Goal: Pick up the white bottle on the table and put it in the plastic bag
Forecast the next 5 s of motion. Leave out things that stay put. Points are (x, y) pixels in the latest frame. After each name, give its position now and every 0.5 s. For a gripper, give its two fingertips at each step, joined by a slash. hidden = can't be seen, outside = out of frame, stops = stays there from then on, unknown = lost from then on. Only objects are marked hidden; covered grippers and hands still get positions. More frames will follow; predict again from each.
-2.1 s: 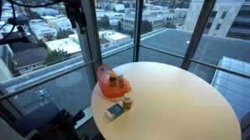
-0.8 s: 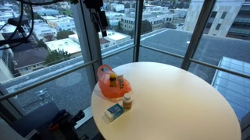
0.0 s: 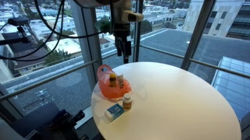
white bottle with orange label: (127, 101) (127, 101) (127, 101) (127, 101) (127, 101) (128, 102) (129, 101) (129, 100) (130, 101) (131, 101) (128, 92)
gripper: (126, 63)/(120, 57) (126, 66)/(120, 59) (127, 71)/(122, 64) (130, 87)/(124, 78) (128, 100)/(124, 89) (131, 106)/(127, 95) (133, 103)/(129, 92) (134, 100)/(129, 90) (133, 103)/(129, 93) (133, 102)/(130, 96) (131, 94)/(128, 88)

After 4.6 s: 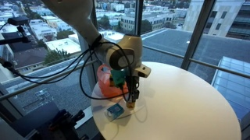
white bottle with orange label: (131, 101) (127, 89) (122, 79) (117, 69) (115, 74) (114, 80) (113, 84) (113, 87) stops
gripper: (133, 102)/(130, 95) (130, 90)/(127, 85) (124, 75)/(120, 70) (119, 69)/(115, 65) (118, 74)/(114, 70) (117, 79)/(113, 75) (116, 83)/(112, 79) (117, 86)/(113, 82) (119, 87)/(113, 80) (119, 84)/(113, 77) (120, 80)/(113, 74)

